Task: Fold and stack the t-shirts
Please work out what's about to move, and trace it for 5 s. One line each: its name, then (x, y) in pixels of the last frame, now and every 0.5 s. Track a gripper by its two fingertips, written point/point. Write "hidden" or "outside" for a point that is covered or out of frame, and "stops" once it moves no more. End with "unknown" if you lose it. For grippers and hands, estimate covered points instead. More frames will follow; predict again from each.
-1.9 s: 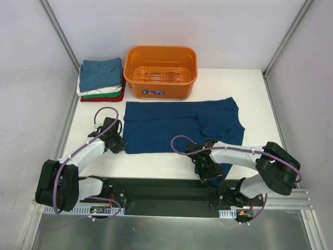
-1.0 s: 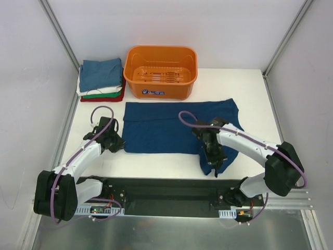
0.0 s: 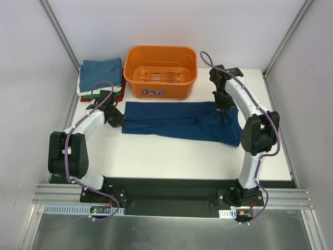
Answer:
dark blue printed t-shirt: (185, 121) (185, 119) (184, 118) (184, 118) (185, 117) (186, 126) (184, 134) (184, 135) (184, 135) (184, 134) (190, 120)
robot's left gripper: (124, 123)/(124, 123) (126, 119)/(126, 118) (119, 122)/(132, 111) (126, 120)/(139, 110) (131, 125)/(144, 115) (129, 147)/(142, 137) (125, 127)/(141, 118) (123, 121)/(137, 112) (124, 120)/(139, 110) (139, 139)/(154, 133) (161, 142)/(175, 138)
robot's right gripper: (225, 116)/(225, 116) (223, 105)/(223, 105) (218, 102)/(230, 99) (222, 120)/(235, 121) (225, 128)/(233, 130) (228, 139)/(238, 142) (205, 121)/(220, 126) (194, 117)/(208, 122) (188, 115)/(204, 118) (206, 134)/(221, 141) (215, 104)/(228, 111)

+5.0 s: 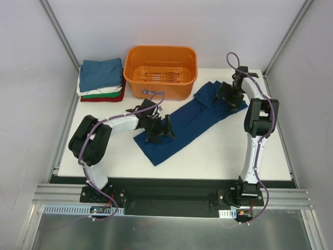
dark blue printed t-shirt: (189, 120) (201, 120) (202, 122) (202, 122) (202, 122) (203, 121) (202, 131) (205, 126) (207, 122) stops
robot's left gripper: (161, 142)/(175, 138) (188, 151)/(203, 148) (184, 141)/(200, 142) (153, 154)/(166, 152) (159, 159)/(166, 158) (168, 160)/(168, 160) (158, 162)/(159, 162) (175, 133)/(175, 133) (192, 117)/(192, 117) (190, 113)/(190, 113) (182, 112)/(197, 111)
robot's right gripper: (215, 104)/(228, 111) (221, 87)/(232, 96) (226, 89)/(241, 95) (193, 164)/(208, 156) (188, 176)/(199, 168) (194, 174)/(196, 172) (186, 184)/(186, 184) (201, 159)/(201, 159) (216, 141)/(216, 141) (218, 130)/(218, 130) (213, 123)/(228, 123)

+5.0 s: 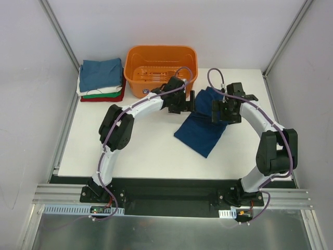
dark blue printed t-shirt: (208, 120) (208, 120) (208, 120) (208, 120) (208, 120) (208, 120) (203, 128) (194, 146) (198, 139) (200, 137) (201, 135)
robot's left gripper: (181, 113)/(196, 112) (164, 123)/(180, 123) (157, 129)/(173, 128) (149, 130)/(165, 128) (135, 132)/(151, 126) (134, 131)/(149, 125) (127, 131)/(143, 125) (122, 130)/(137, 124) (124, 125)/(141, 118) (133, 122)/(148, 117) (149, 123)/(164, 120)
robot's right gripper: (212, 123)/(228, 123) (195, 134)/(210, 132) (201, 119)/(216, 119) (197, 123)/(212, 119) (185, 153)/(197, 145) (192, 149)/(195, 147) (185, 157)/(185, 157) (180, 158)/(180, 158) (202, 131)/(202, 131) (211, 124)/(211, 124) (212, 120)/(214, 119)

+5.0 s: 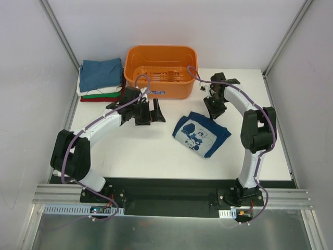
dark blue printed t-shirt: (201, 134) (201, 134) (200, 132) (198, 130) (196, 130) (195, 131) (196, 130) (196, 130) (198, 131) (189, 132) (145, 127)
robot's left gripper: (151, 123)/(165, 120) (181, 125)/(193, 126) (182, 139)/(193, 139) (173, 147)/(186, 147) (183, 119)/(196, 119) (184, 128)/(196, 127) (175, 119)/(189, 119) (171, 126)/(186, 125) (183, 129)/(189, 130) (178, 130)/(179, 130) (130, 122)/(131, 122)
robot's right gripper: (212, 119)/(214, 118) (203, 126)/(219, 128) (198, 130)/(210, 138) (189, 124)/(202, 128) (195, 131)/(207, 138) (199, 133)/(208, 143) (208, 122)/(221, 128) (212, 126)/(227, 132) (214, 127)/(229, 132) (216, 126)/(231, 131) (217, 126)/(232, 130)

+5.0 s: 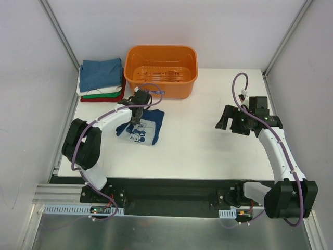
dark blue printed t-shirt: (141, 127) (126, 110) (117, 91) (114, 74) (109, 66) (102, 70) stops
robot's left gripper: (129, 121)/(130, 121) (115, 103)/(116, 104) (106, 77)/(107, 77) (104, 55)/(105, 56) (98, 58)/(99, 58) (91, 66)/(92, 66) (86, 65)/(89, 64) (89, 69)/(107, 66) (106, 69)/(119, 73) (112, 70)/(117, 71) (115, 66)/(116, 66)
robot's right gripper: (217, 126)/(232, 130) (219, 125)/(235, 128) (220, 125)/(236, 129) stops

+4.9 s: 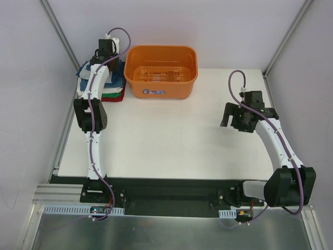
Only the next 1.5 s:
robot's left gripper: (115, 68)/(116, 68) (115, 65)/(119, 65) (100, 54)/(119, 53) (97, 93)/(116, 87)
robot's right gripper: (221, 125)/(239, 129) (222, 125)/(239, 129) (223, 120)/(240, 124) (225, 119)/(243, 124)

